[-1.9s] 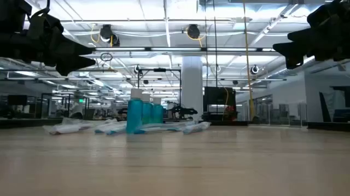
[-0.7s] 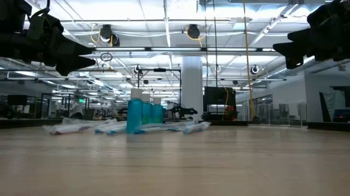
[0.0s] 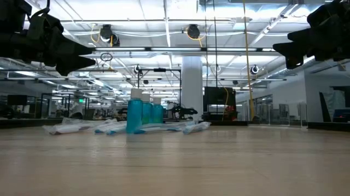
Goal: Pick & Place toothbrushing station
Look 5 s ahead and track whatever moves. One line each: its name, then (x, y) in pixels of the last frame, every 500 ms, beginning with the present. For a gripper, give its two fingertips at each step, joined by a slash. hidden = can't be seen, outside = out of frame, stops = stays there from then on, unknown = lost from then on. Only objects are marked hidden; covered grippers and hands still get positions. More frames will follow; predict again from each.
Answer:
robot's left gripper: (96, 63)/(92, 52) (96, 63)/(92, 52) (96, 63)/(92, 52) (96, 63)/(92, 52) (96, 63)/(92, 53) (96, 63)/(92, 52) (96, 62)/(92, 52) (97, 62)/(94, 49) (99, 76)/(106, 65) (124, 75)/(133, 71) (130, 88)/(140, 86)

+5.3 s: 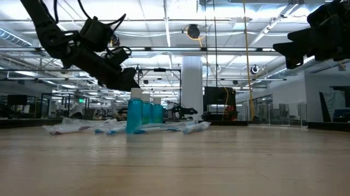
blue mouthwash bottle: (146, 111) (146, 111) (146, 111) (146, 111) (146, 111) (146, 111) (146, 111) (146, 111) (146, 111) (147, 111) (153, 114)
robot's left gripper: (136, 90)/(145, 91) (140, 103)/(146, 103) (144, 108)/(147, 109) (145, 110)/(147, 110) (148, 106)/(151, 105) (149, 112)/(152, 111) (154, 111)/(158, 111) (154, 113)/(157, 112) (154, 113)/(157, 113) (155, 113)/(158, 113) (161, 118)/(165, 119)

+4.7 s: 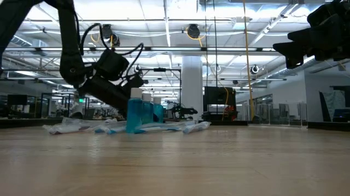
blue mouthwash bottle: (157, 111) (157, 111) (157, 111) (157, 111) (157, 108) (172, 87) (189, 62) (195, 72) (201, 82) (207, 85) (212, 89)
blue mouthwash bottle: (147, 111) (157, 117) (167, 123) stops
robot's left gripper: (157, 120)/(160, 121) (161, 119)/(164, 120) (160, 119)/(164, 120) (161, 119)/(163, 120) (162, 118)/(163, 119) (169, 93)/(171, 92) (195, 68)/(196, 66) (192, 79)/(192, 77) (210, 95)/(210, 94) (217, 100)/(217, 99) (217, 100)/(218, 99)
robot's right gripper: (290, 38)/(277, 48) (290, 38)/(277, 48) (290, 38)/(277, 48) (290, 38)/(277, 48) (290, 38)/(277, 48) (290, 37)/(277, 48) (290, 20)/(276, 32) (267, 25)/(263, 36) (223, 34)/(223, 42) (218, 62)/(216, 69) (219, 70)/(217, 76)

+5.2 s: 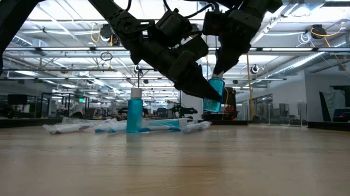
blue mouthwash bottle: (214, 90) (214, 90) (214, 90) (218, 91) (230, 84) (249, 75) (266, 83) (270, 91) (268, 93) (270, 94) (271, 98)
robot's left gripper: (218, 100)/(218, 99) (218, 100)/(218, 99) (218, 99)/(218, 97) (218, 91)/(220, 85) (196, 54)/(193, 42) (183, 58)/(182, 49) stops
robot's right gripper: (218, 70)/(216, 76) (220, 73)/(219, 76) (219, 73)/(218, 75) (221, 74)/(220, 76) (234, 67)/(233, 69) (251, 63)/(253, 64) (266, 75)/(270, 75) (268, 85)/(272, 85) (266, 85)/(269, 85) (270, 83)/(274, 84) (267, 90)/(272, 90)

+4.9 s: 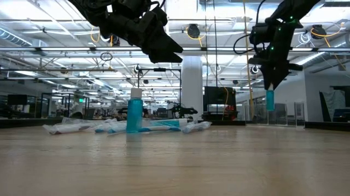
blue mouthwash bottle: (270, 97) (272, 100) (275, 103) (273, 108) (270, 111) (270, 111) (272, 111) stops
robot's left gripper: (182, 61)/(181, 51) (182, 60)/(181, 51) (183, 59)/(182, 50) (183, 59)/(182, 50) (183, 59)/(182, 50) (183, 59)/(182, 50) (183, 59)/(182, 50) (183, 59)/(182, 50) (182, 60)/(181, 51) (174, 71)/(172, 62) (163, 88)/(161, 85)
robot's right gripper: (267, 89)/(272, 89) (269, 91)/(274, 92) (274, 92)/(278, 93) (272, 103)/(277, 104) (271, 106)/(276, 106) (269, 106)/(275, 106) (268, 98)/(275, 99) (267, 94)/(275, 96) (258, 61)/(263, 67) outside/(242, 7) outside/(242, 6)

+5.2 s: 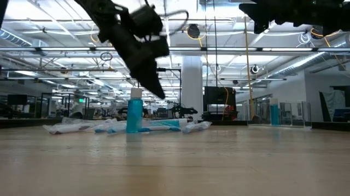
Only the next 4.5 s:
blue mouthwash bottle: (170, 125) (170, 125) (170, 125) (179, 92) (193, 39) (201, 27) (202, 36) (202, 37) (208, 40) (214, 43)
blue mouthwash bottle: (135, 111) (135, 121) (134, 130) stops
robot's left gripper: (163, 101)/(162, 99) (163, 123)/(161, 126) (162, 129)/(160, 131) (168, 109)/(168, 110) (195, 28)/(190, 22) (202, 42)/(200, 37) (202, 45)/(200, 41) (201, 46)/(200, 42) (201, 46)/(200, 42) (200, 53)/(201, 47)
robot's right gripper: outside/(242, 4) outside/(241, 6) outside/(241, 7) (246, 2)/(239, 11) (234, 28)/(232, 34) (220, 18)/(217, 28) (211, 20)/(210, 30) (210, 23)/(209, 29) (210, 23)/(209, 27) (211, 28)/(211, 31)

